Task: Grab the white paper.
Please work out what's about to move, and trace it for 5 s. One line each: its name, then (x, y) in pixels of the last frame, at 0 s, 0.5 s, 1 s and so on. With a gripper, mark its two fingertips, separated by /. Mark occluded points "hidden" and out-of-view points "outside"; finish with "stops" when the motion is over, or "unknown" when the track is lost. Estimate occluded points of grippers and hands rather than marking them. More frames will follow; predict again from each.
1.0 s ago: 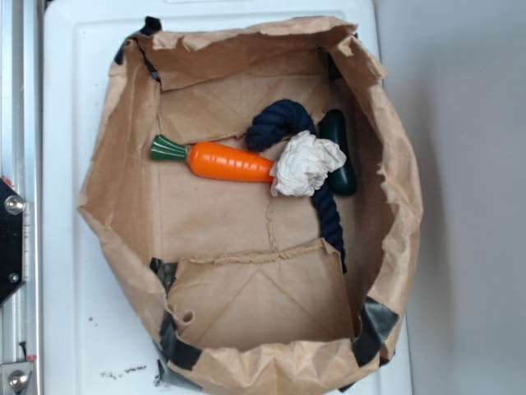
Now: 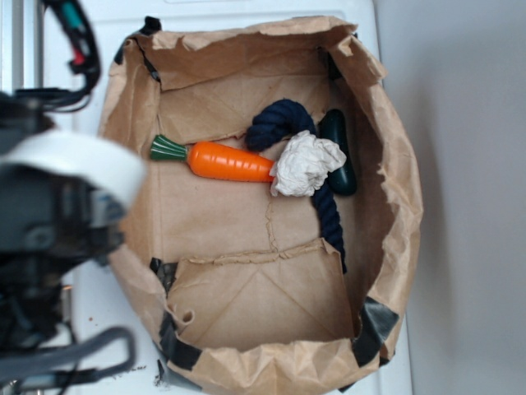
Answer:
crumpled white paper: (306, 164) (306, 164) (306, 164) (306, 164) (306, 164) (306, 164) (306, 164) hidden hidden hidden (275, 212)
dark blue rope: (302, 168) (302, 168) (302, 168) (302, 168) (302, 168) (302, 168) (302, 168) hidden hidden (286, 166) hidden
black robot gripper: (33, 185)/(33, 267) (146, 144)/(146, 230) (230, 140)/(230, 222) (242, 123)/(242, 197) (242, 123)/(242, 197) (275, 129)/(273, 198) (301, 137)/(297, 206) (334, 146)/(329, 220) (327, 156)/(318, 225) (311, 163)/(299, 230) (302, 165)/(296, 235)

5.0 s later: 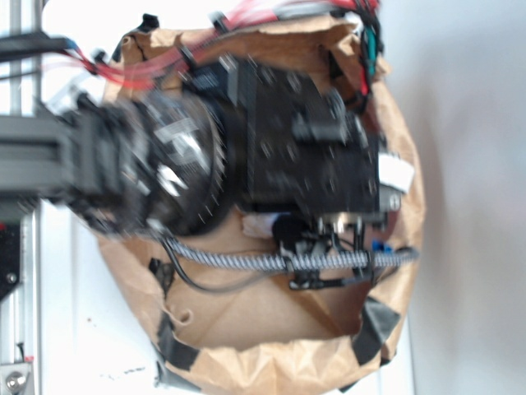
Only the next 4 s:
black robot gripper: (302, 165)/(296, 235) (289, 151)/(284, 226) (253, 155)/(248, 225) (256, 164)/(249, 234) (255, 167)/(249, 240) (258, 170)/(250, 242) (263, 172)/(253, 239) (268, 173)/(256, 237) (275, 179)/(263, 235)

